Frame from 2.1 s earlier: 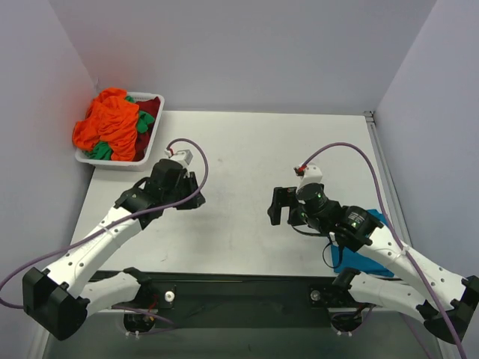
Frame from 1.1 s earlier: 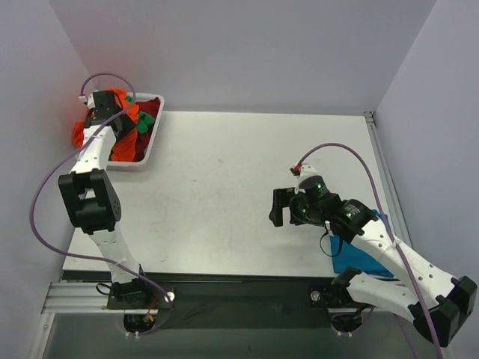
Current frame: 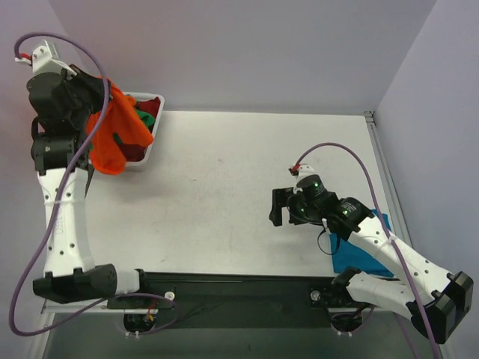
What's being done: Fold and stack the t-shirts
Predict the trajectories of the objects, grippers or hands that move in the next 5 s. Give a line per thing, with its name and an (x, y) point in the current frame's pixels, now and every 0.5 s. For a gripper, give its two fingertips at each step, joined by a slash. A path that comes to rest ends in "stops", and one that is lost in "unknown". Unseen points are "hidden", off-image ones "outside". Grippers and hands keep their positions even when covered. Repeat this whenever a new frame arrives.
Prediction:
orange t-shirt: (115, 127) (186, 173) (223, 196) (228, 189) (228, 189) (229, 189) (234, 186) (233, 188) (238, 147) (243, 133) (246, 164)
robot's left gripper: (107, 80)/(107, 80) (168, 95)/(168, 95) (244, 161)/(255, 160) (192, 192)/(200, 189) (187, 212)/(197, 207) (194, 212)/(198, 210) (189, 189)/(189, 189) (150, 156)/(150, 156) (142, 81)/(142, 81) (154, 131)/(158, 127) (166, 184)/(173, 176)
robot's right gripper: (270, 216)/(297, 211) (273, 212)/(300, 209) (278, 219)/(305, 220) (266, 204)/(288, 206) (256, 182)/(271, 186) (264, 183)/(268, 184) (288, 175)/(290, 176) (331, 153)/(333, 155) (348, 99)/(350, 101) (331, 131)/(344, 145) (316, 184)/(332, 198)

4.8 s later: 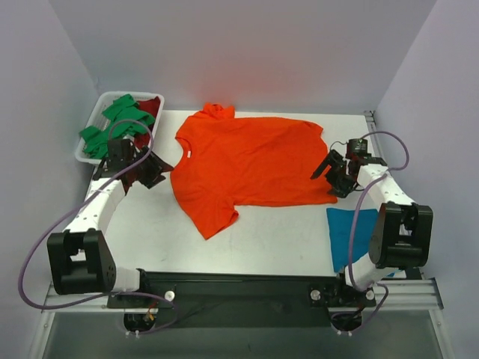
orange t-shirt: (246, 164) (246, 164) (246, 164) (246, 164) (246, 164) (246, 164) (244, 166) (237, 176) stops
folded blue t-shirt: (360, 241) (360, 241) (366, 244) (376, 248) stops
robot's left gripper: (164, 178)/(172, 168) (175, 197)/(181, 191) (177, 198)/(183, 192) (176, 200)/(183, 194) (175, 203)/(181, 196) (177, 200)/(181, 196) (173, 194)/(173, 194) (157, 209)/(157, 209) (149, 218)/(159, 207) (164, 247)/(171, 238) (176, 248)/(178, 246)
robot's right gripper: (313, 178)/(329, 192) (316, 195)/(330, 209) (326, 212)/(338, 230) (339, 215)/(350, 234) (329, 195)/(342, 210) (327, 199)/(336, 208) (330, 202)/(331, 204) (326, 218)/(327, 220) stops

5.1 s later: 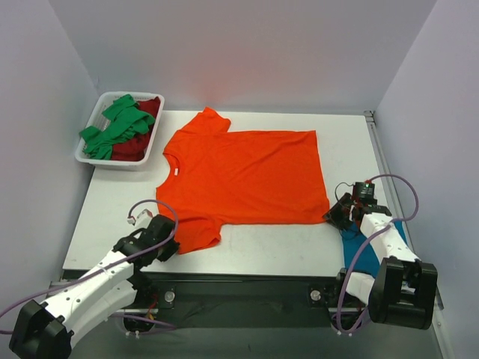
orange t-shirt: (237, 179) (237, 179) (236, 180) (236, 179) (237, 174) (238, 168) (238, 165) stops
robot's left gripper: (177, 248)/(177, 248) (175, 233)/(175, 233) (169, 235)/(169, 235) (168, 233)/(168, 233) (178, 196)/(178, 196) (189, 160)/(189, 160) (184, 145)/(184, 145) (184, 141)/(184, 141) (181, 144)/(191, 137) (170, 186)/(177, 181) (167, 201)/(174, 194)
robot's right gripper: (324, 216)/(327, 220) (324, 217)/(329, 221) (324, 221)/(329, 227) (326, 222)/(328, 223) (329, 213)/(331, 214) (328, 188)/(330, 189) (325, 176)/(326, 178) (324, 172)/(326, 173) (321, 168)/(329, 176) (324, 198)/(329, 204) (322, 199)/(327, 205)

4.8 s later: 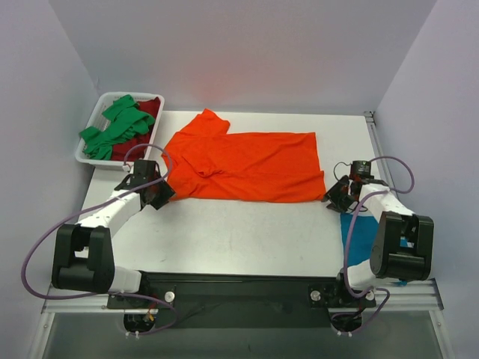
orange t-shirt: (238, 164) (238, 164) (238, 164) (239, 164) (239, 173) (235, 191) (234, 197) stops
robot's left gripper: (167, 200)/(174, 194) (167, 200)/(173, 193) (167, 198)/(171, 193) (164, 190)/(164, 190) (158, 194)/(158, 194) (147, 221)/(147, 221) (143, 220)/(153, 210) (177, 219)/(190, 211) (186, 214)/(197, 207) (199, 200)/(199, 200) (212, 187)/(212, 187)
robot's right gripper: (323, 200)/(328, 206) (321, 198)/(326, 203) (322, 195)/(323, 196) (328, 196)/(329, 198) (334, 205)/(335, 206) (332, 223)/(333, 225) (326, 218)/(337, 229) (292, 204)/(306, 209) (287, 203)/(301, 208) stops

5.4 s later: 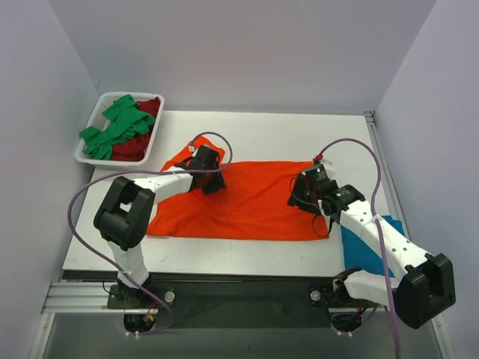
robot's left gripper: (218, 190)/(225, 186) (197, 179)/(209, 172) (170, 211)/(171, 210) (169, 217)/(170, 216) (169, 219)/(170, 218) (165, 215)/(171, 210) (175, 142)/(187, 135) (189, 133)/(202, 131) (199, 140)/(205, 140) (202, 141)/(202, 141) (199, 118)/(199, 118)
robot's right gripper: (289, 201)/(303, 206) (267, 199)/(279, 199) (210, 188)/(220, 183) (209, 193)/(213, 191) (220, 192)/(222, 191) (223, 189)/(232, 185) (269, 160)/(279, 161) (288, 159)/(297, 162) (293, 161)/(301, 164) (306, 160)/(314, 165) (310, 162)/(317, 168)

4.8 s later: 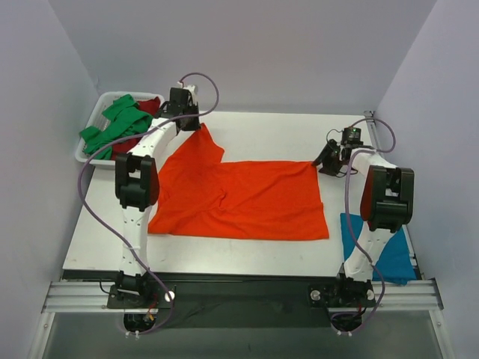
robot's left gripper: (200, 127)/(200, 127) (198, 119)/(198, 119) (198, 118)/(198, 118) (198, 118)/(198, 118) (199, 118)/(199, 118) (199, 119)/(199, 119) (199, 119)/(199, 119) (199, 119)/(199, 119) (198, 122)/(198, 122) (191, 116)/(191, 116) (181, 132)/(181, 132)
robot's right gripper: (312, 165)/(319, 170) (311, 159)/(317, 166) (318, 162)/(323, 167) (323, 164)/(328, 169) (322, 159)/(325, 163) (321, 160)/(325, 163) (321, 163)/(324, 166) (321, 164)/(323, 166) (320, 163)/(321, 165) (323, 157)/(324, 158) (323, 171)/(324, 172)

